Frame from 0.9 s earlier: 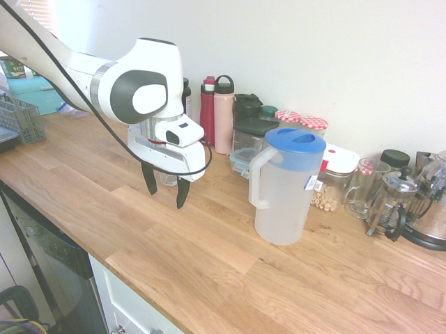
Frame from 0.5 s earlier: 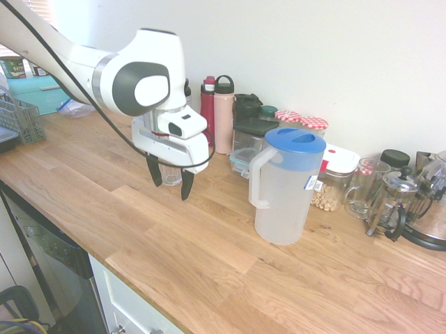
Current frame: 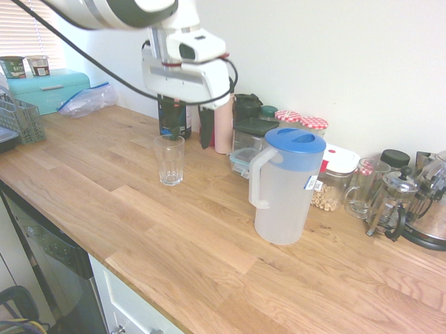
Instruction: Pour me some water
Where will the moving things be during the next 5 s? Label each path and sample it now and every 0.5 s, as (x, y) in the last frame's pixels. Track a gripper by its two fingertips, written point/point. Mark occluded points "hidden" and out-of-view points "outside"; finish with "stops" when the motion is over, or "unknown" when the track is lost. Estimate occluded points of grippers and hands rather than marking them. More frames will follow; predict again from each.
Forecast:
translucent pitcher with blue lid: (287, 185) (287, 185) (287, 185) (287, 185) (287, 185) (285, 184) (275, 176) (242, 143) (195, 109) (169, 115) (169, 135)
gripper: (204, 146)/(178, 136) (252, 146)/(223, 133) (274, 169)/(246, 154) (274, 180)/(247, 165) (270, 180)/(249, 168) (264, 177)/(255, 173) (261, 172)/(258, 171) (240, 120)/(237, 119) (191, 82)/(187, 83) (173, 81)/(170, 82) (176, 94)/(173, 95)

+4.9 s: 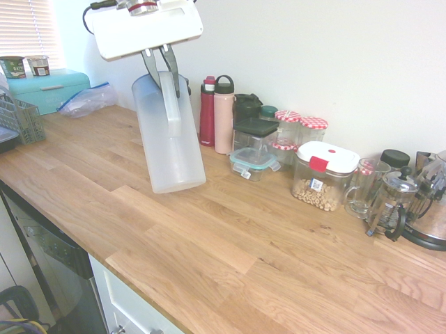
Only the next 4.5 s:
translucent pitcher with blue lid: (168, 133) (172, 149) (177, 162) (183, 162) (188, 159) (208, 155) (237, 157) (265, 172) (267, 176) (267, 177)
gripper: (176, 91)/(172, 92) (175, 112)/(172, 113) (181, 121)/(178, 122) (187, 122)/(184, 123) (190, 121)/(187, 122) (208, 117)/(204, 118) (244, 134)/(240, 134) (268, 161)/(265, 161) (268, 172)/(265, 172) (265, 174)/(262, 173)

